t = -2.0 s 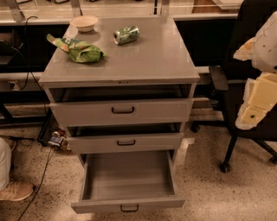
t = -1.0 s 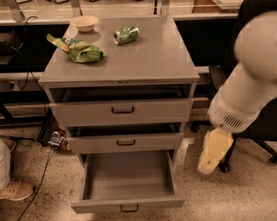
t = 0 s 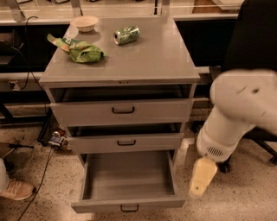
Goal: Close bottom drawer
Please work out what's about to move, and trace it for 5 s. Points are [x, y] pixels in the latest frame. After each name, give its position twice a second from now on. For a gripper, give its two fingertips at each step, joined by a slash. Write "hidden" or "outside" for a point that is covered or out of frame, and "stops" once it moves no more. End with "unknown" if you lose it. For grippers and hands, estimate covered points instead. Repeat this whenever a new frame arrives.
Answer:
robot gripper: [192, 194]/[195, 197] [182, 208]/[185, 211] [175, 218]/[177, 219] [172, 219]/[175, 219] [169, 219]/[171, 219] outside outside outside outside outside [152, 205]/[152, 207]

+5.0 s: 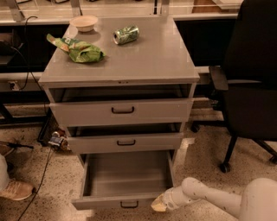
grey drawer with black handle: [129, 178] [129, 178] [129, 175] [128, 170] [128, 166] [128, 166] [128, 166] [128, 165] [128, 162] [127, 155] [127, 152]
robot gripper: [152, 205]/[152, 207] [151, 204]/[151, 206] [149, 201]/[149, 203] [145, 194]/[145, 196] [144, 188]/[144, 189] [144, 188]/[144, 189] [144, 187]/[144, 189] [144, 184]/[144, 186] [144, 180]/[144, 182] [141, 172]/[141, 174] [141, 168]/[141, 170]

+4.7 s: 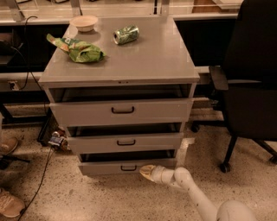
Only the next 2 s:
robot gripper: [141, 169]/[140, 171] [141, 168]/[141, 170] [143, 166]/[143, 168] [149, 165]/[148, 167] [160, 168]/[159, 170]

